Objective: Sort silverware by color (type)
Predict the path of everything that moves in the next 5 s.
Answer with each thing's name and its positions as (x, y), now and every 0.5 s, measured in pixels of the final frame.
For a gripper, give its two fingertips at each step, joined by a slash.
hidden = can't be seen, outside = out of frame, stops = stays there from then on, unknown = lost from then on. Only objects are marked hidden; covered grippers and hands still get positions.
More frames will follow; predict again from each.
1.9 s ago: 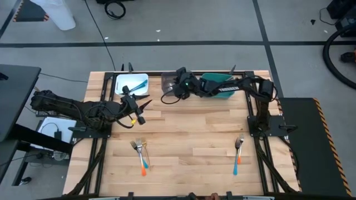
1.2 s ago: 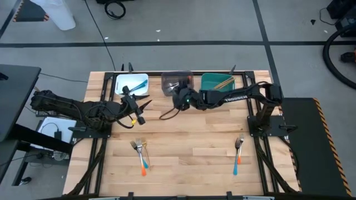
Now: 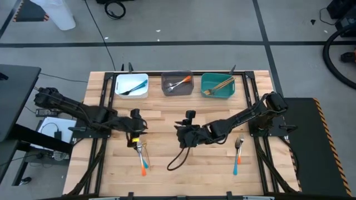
robot's left gripper: (148, 129)/(147, 133) (145, 139)/(144, 144) (145, 146)/(143, 150) (146, 149)/(143, 152) (148, 150)/(145, 152) (146, 149)/(145, 151) (148, 148)/(148, 148) (160, 138)/(160, 138) (166, 132)/(166, 132) (172, 133)/(172, 133) (175, 136)/(175, 137)
robot's right gripper: (175, 126)/(176, 122) (175, 135)/(176, 131) (176, 136)/(177, 132) (177, 136)/(177, 133) (177, 137)/(177, 133) (177, 138)/(178, 134) (177, 138)/(178, 134) (179, 135)/(180, 131) (180, 133)/(180, 130) (182, 134)/(182, 130) (183, 135)/(183, 132)

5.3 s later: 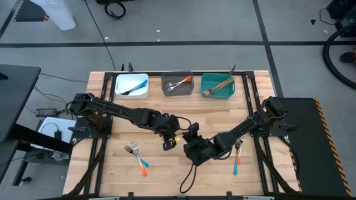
gold fork: (183, 135) (184, 135) (185, 135) (190, 133) (201, 127) (209, 123) hidden hidden hidden hidden hidden
robot's left gripper: (175, 135)/(175, 136) (176, 138)/(176, 138) (177, 138)/(177, 139) (177, 132)/(177, 136) (172, 129)/(172, 133) (168, 127)/(168, 131) (165, 128)/(165, 132) (165, 135)/(164, 139) stops
robot's right gripper: (183, 136)/(183, 133) (183, 136)/(183, 133) (184, 136)/(184, 136) (187, 135)/(187, 134) (202, 126)/(202, 126) (212, 120)/(212, 120) (219, 109)/(219, 108) (223, 99)/(223, 98) (226, 95)/(226, 95) (227, 89)/(226, 88) (225, 84)/(225, 83)

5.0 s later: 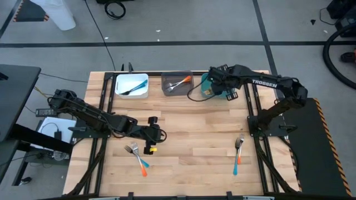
robot's left gripper: (164, 136)/(163, 140) (164, 136)/(163, 140) (164, 136)/(163, 140) (163, 136)/(163, 140) (163, 136)/(163, 140) (154, 145)/(153, 149) (146, 154)/(144, 158) (138, 158)/(136, 161) (141, 161)/(138, 164) stops
robot's right gripper: (225, 84)/(225, 83) (223, 81)/(222, 80) (222, 86)/(221, 85) (220, 88)/(219, 87) (220, 89)/(219, 85) (218, 80)/(217, 77) (210, 76)/(211, 72) (195, 93)/(197, 89) (191, 106)/(193, 102) (189, 114)/(190, 109) (189, 114)/(190, 110)

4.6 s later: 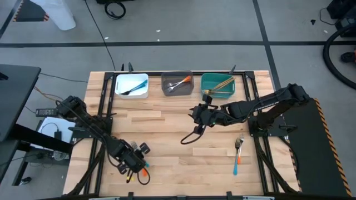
robot's left gripper: (141, 161)/(139, 163) (140, 162)/(139, 162) (140, 160)/(140, 160) (140, 155)/(139, 157) (139, 154)/(137, 156) (140, 152)/(138, 154) (141, 152)/(139, 153) (141, 153)/(138, 154) (143, 153)/(140, 154) (141, 154)/(140, 154) (143, 153)/(143, 153)

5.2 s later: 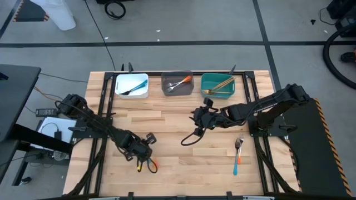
orange-handled fork: (147, 153) (155, 142) (161, 135) (166, 130) (168, 128) (167, 130) (168, 133) (168, 133) (168, 132) (167, 128) (166, 124)
robot's left gripper: (147, 148)/(147, 148) (155, 135)/(155, 135) (160, 131)/(159, 132) (164, 131)/(164, 132) (165, 130)/(165, 131) (165, 133)/(165, 133) (164, 134)/(164, 135) (164, 134)/(164, 135) (165, 132)/(165, 133) (168, 122)/(166, 127) (167, 119)/(165, 126)
robot's right gripper: (190, 117)/(191, 113) (191, 122)/(193, 118) (191, 127)/(192, 123) (187, 133)/(187, 129) (182, 129)/(182, 126) (181, 131)/(181, 127) (180, 132)/(180, 129) (179, 133)/(179, 131) (180, 134)/(180, 134) (181, 132)/(181, 132) (178, 129)/(178, 129)

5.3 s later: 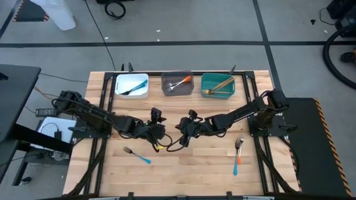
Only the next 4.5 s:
orange-handled fork: (165, 122) (165, 122) (165, 122) (164, 121) (164, 121) (164, 122) (165, 119) (166, 112) (169, 101) (173, 88)
robot's left gripper: (166, 119)/(165, 126) (165, 115)/(164, 120) (163, 115)/(163, 118) (163, 114)/(162, 117) (162, 115)/(162, 116) (162, 117)/(162, 118) (163, 115)/(163, 116) (165, 108)/(165, 109) (169, 98)/(169, 99) (174, 87)/(174, 88)
robot's right gripper: (176, 127)/(176, 127) (175, 127)/(175, 127) (173, 128)/(173, 128) (174, 127)/(174, 127) (174, 127)/(174, 127) (174, 128)/(175, 126) (176, 126)/(178, 121) (180, 128)/(183, 122) (182, 131)/(185, 125) (183, 133)/(186, 127)

